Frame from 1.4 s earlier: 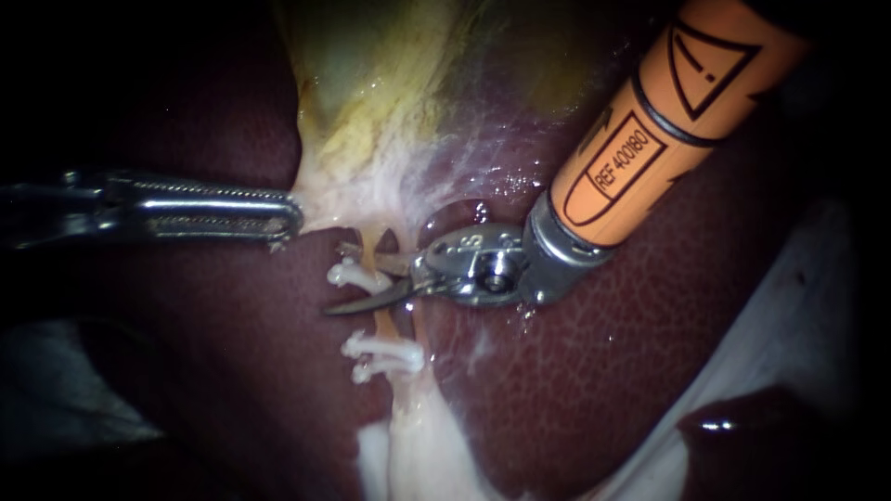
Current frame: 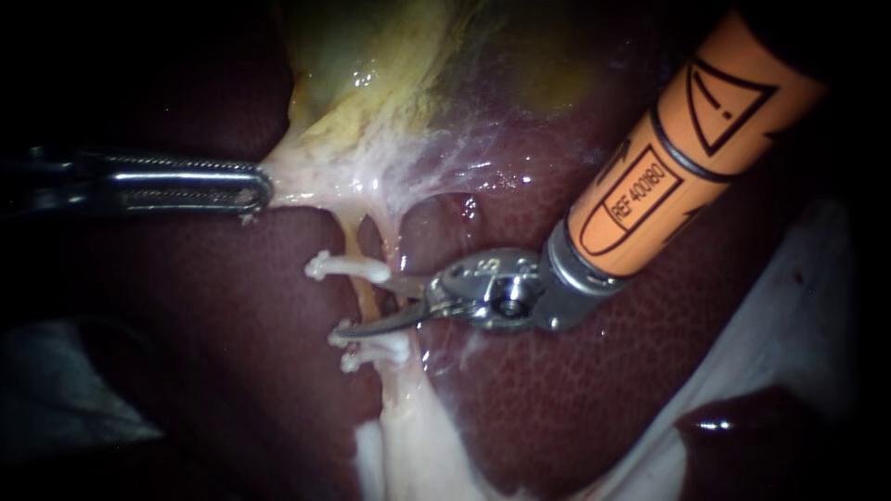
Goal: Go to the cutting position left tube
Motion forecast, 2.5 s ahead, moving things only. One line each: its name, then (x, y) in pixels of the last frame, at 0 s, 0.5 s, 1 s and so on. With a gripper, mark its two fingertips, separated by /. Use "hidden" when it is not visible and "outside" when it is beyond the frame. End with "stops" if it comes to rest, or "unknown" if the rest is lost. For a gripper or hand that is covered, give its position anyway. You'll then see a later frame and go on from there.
right gripper: (334, 334)/(365, 277) (335, 348)/(350, 286) (326, 358)/(326, 294) (299, 341)/(301, 277) (290, 348)/(292, 285) (288, 365)/(287, 302)

